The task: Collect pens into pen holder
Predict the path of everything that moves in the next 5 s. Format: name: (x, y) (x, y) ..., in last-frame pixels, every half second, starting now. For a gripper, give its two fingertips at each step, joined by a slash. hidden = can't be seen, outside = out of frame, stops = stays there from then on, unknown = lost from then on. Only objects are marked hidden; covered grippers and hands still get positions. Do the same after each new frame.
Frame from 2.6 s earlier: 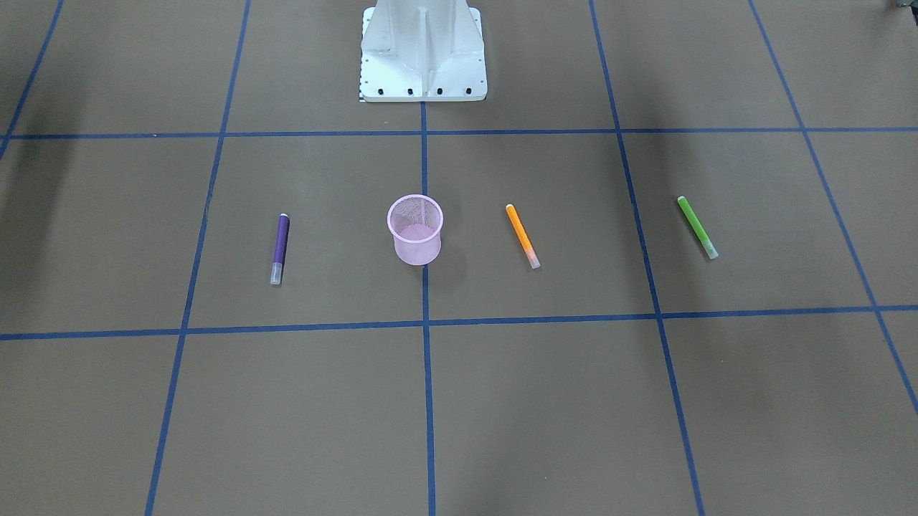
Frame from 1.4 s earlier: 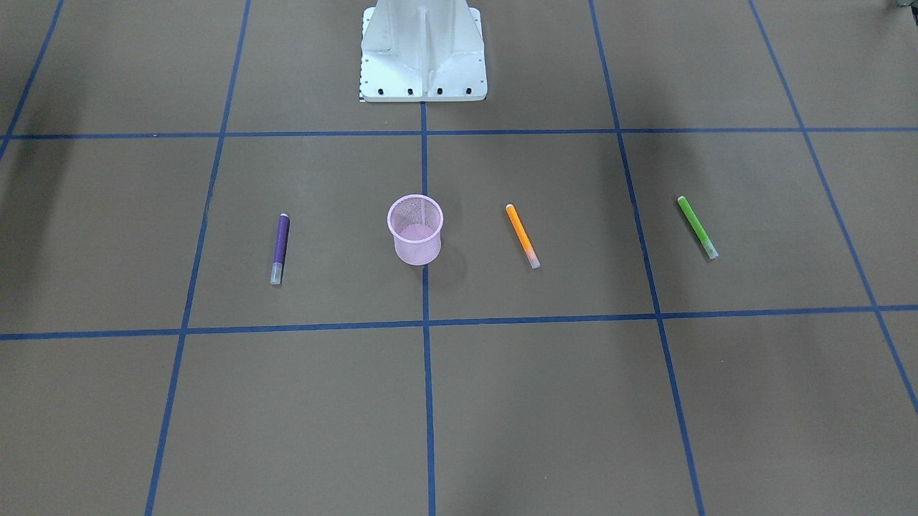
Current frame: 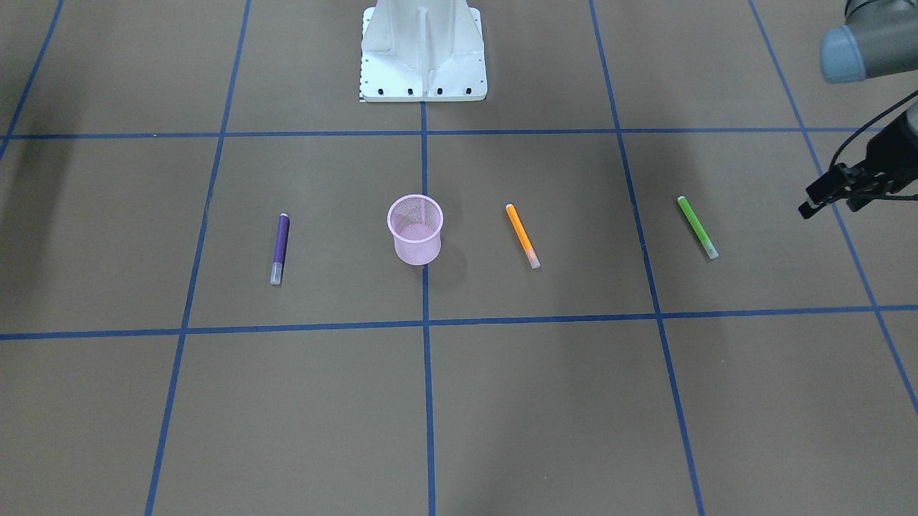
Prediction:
green pen: (697, 228) (697, 228) (697, 228) (697, 228) (697, 228) (697, 228) (688, 232) (673, 239) (657, 246) (640, 253) (627, 259)
robot's left gripper: (849, 210)/(804, 215) (770, 221)/(727, 233) (736, 225)/(694, 237) (727, 238)/(689, 248) (719, 242)/(691, 250) (709, 245)/(697, 248) (704, 243)/(696, 245) (691, 248)/(682, 248) (664, 268)/(653, 266) (643, 277)/(632, 275) (637, 280)/(625, 277)

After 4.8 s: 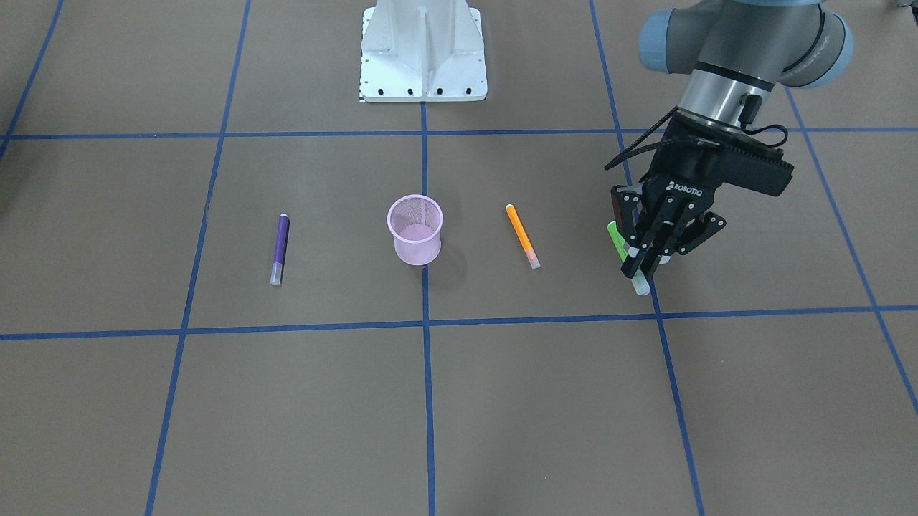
green pen: (628, 258) (625, 261) (624, 263) (625, 264) (625, 265) (625, 265) (625, 265) (625, 265) (570, 241) (507, 213) (453, 201)
robot's left gripper: (639, 280)/(627, 277) (636, 283)/(624, 280) (636, 285)/(624, 282) (636, 286)/(624, 283) (636, 287)/(624, 284) (636, 286)/(624, 284) (635, 286)/(623, 283) (636, 286)/(624, 283) (624, 277)/(612, 274) (522, 223)/(510, 218) (454, 214)/(444, 208)

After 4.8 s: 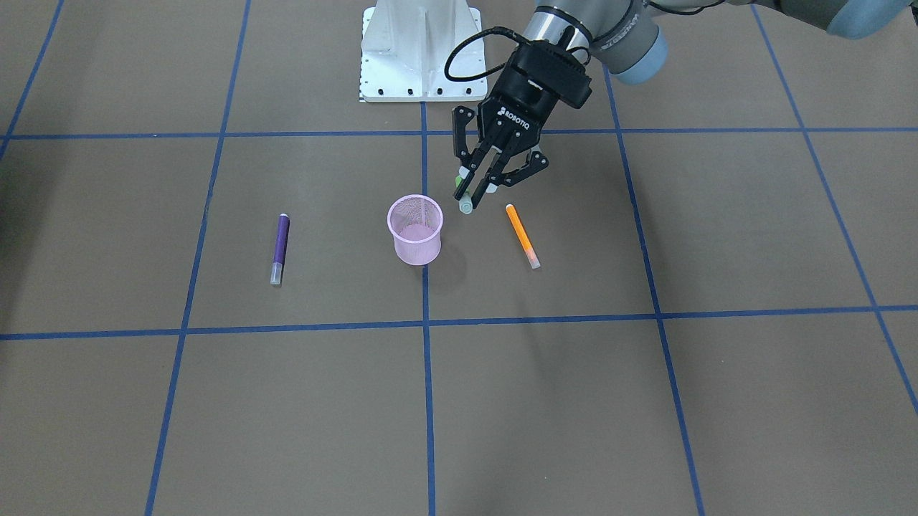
green pen: (463, 193) (432, 216) (425, 228) (423, 236) stops
yellow pen: hidden hidden hidden hidden hidden hidden hidden (123, 262) (154, 259) (206, 254) (243, 250)
robot's left gripper: (467, 208)/(456, 201) (433, 231)/(424, 224) (424, 239)/(415, 233) (424, 250)/(415, 245) (426, 249)/(398, 230) (436, 245)/(386, 212) (490, 252)/(436, 237) (546, 226)/(493, 229) (556, 226)/(509, 239) (554, 245)/(509, 259) (546, 244)/(507, 255)
robot's right gripper: outside outside outside outside outside outside outside (60, 265)/(47, 274) (189, 263)/(177, 272) (241, 253)/(231, 262) (251, 250)/(241, 259)

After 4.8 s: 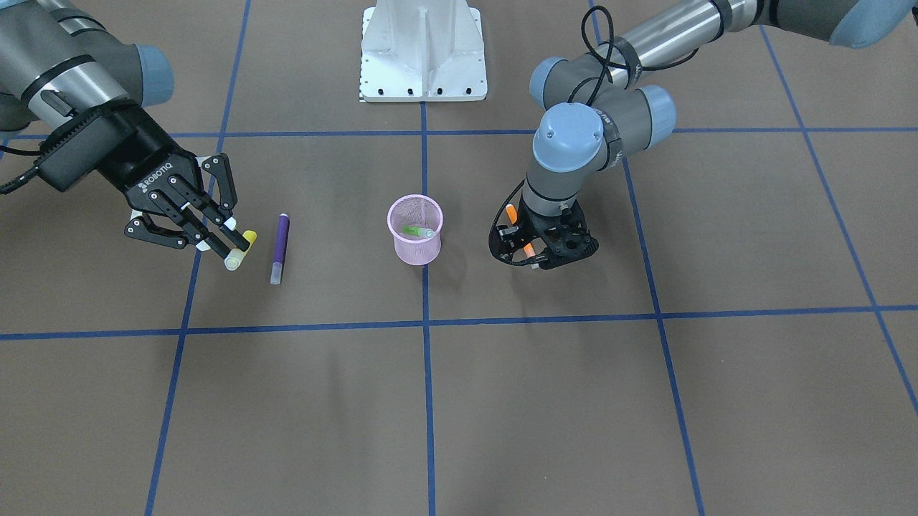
orange pen: (522, 236) (522, 236) (521, 235) (519, 230) (517, 225) (537, 233) (552, 239) (566, 245) (574, 248) (571, 245) (568, 242)
yellow pen: (241, 251) (248, 248) (254, 246) (259, 245) (265, 243) (339, 228) (373, 225) (401, 223) (420, 223) (418, 227) (417, 230)
robot's left gripper: (548, 245)/(507, 257) (541, 241)/(508, 251) (533, 244)/(515, 249) (528, 245)/(520, 248) (523, 235)/(515, 237) (542, 242)/(532, 243) (562, 252)/(552, 253) (579, 259)/(569, 260) stops
robot's right gripper: (249, 251)/(238, 260) (258, 248)/(248, 257) (260, 247)/(250, 256) (260, 248)/(250, 256) (273, 243)/(263, 252) (347, 227)/(337, 236) (410, 214)/(400, 221) (428, 217)/(419, 224) (427, 218)/(419, 224) (421, 224)/(413, 230) (432, 216)/(404, 237)

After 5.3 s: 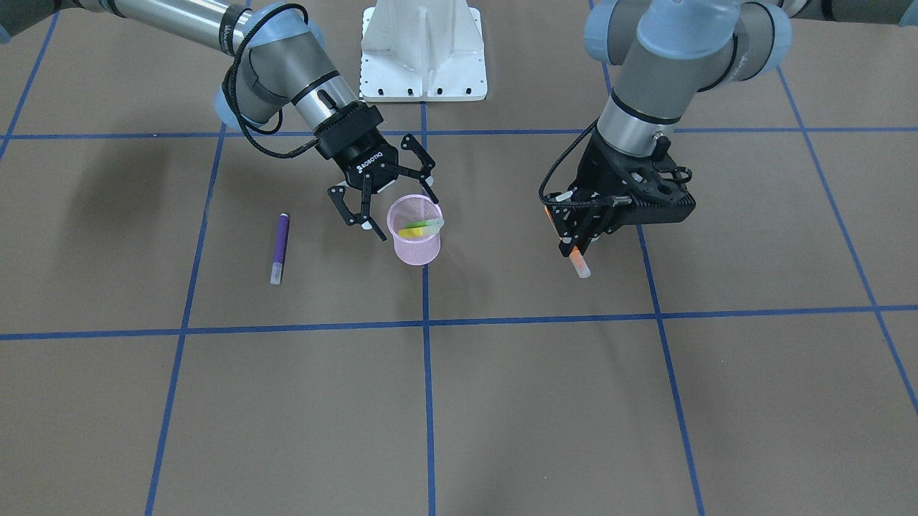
orange pen: (567, 241) (526, 222) (486, 203) (450, 190) (437, 214) (420, 214) (413, 213) (412, 218) (412, 223) (411, 230) (408, 232)
robot's left gripper: (574, 252)/(564, 253) (563, 227)/(550, 224) (497, 204)/(485, 199) (449, 204)/(437, 198) (439, 235)/(429, 230) (418, 220)/(409, 215) (409, 222)/(399, 217) (410, 228)/(400, 222) (410, 229)/(401, 224) (414, 231)/(393, 220) (422, 215)/(369, 183)
robot's right gripper: (436, 207)/(392, 240) (413, 229)/(362, 259) (320, 260)/(264, 274) (277, 271)/(219, 273) (277, 269)/(219, 271) (286, 265)/(229, 267) (297, 265)/(243, 268) stops

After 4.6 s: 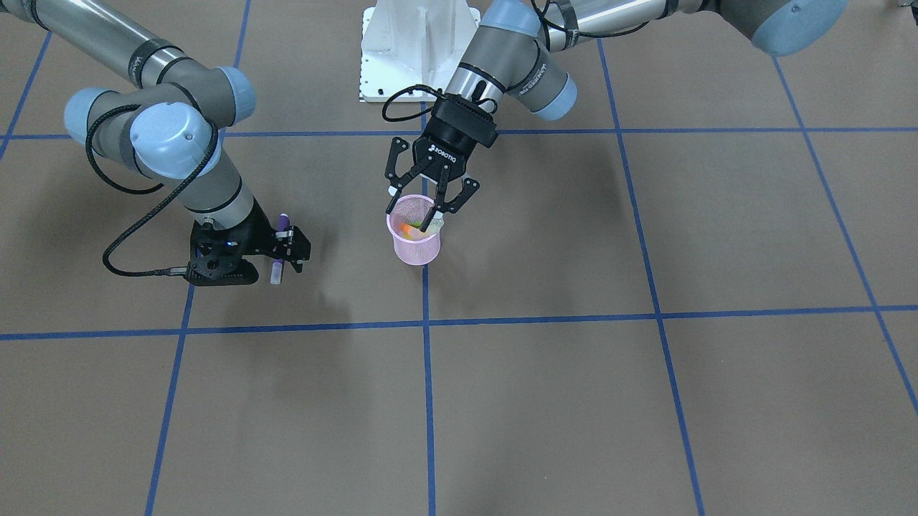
robot's left gripper: (416, 230)/(389, 215) (422, 214)/(369, 182) (436, 231)/(380, 199) (477, 261)/(419, 236) (513, 272)/(453, 253) (517, 274)/(457, 255) (519, 275)/(458, 256) stops
robot's right gripper: (300, 269)/(247, 272) (301, 269)/(248, 272) (301, 270)/(249, 272) (301, 270)/(250, 271) (303, 265)/(252, 267) (304, 265)/(254, 266) (300, 266)/(258, 267) (296, 266)/(265, 267) (299, 262)/(268, 263) stops

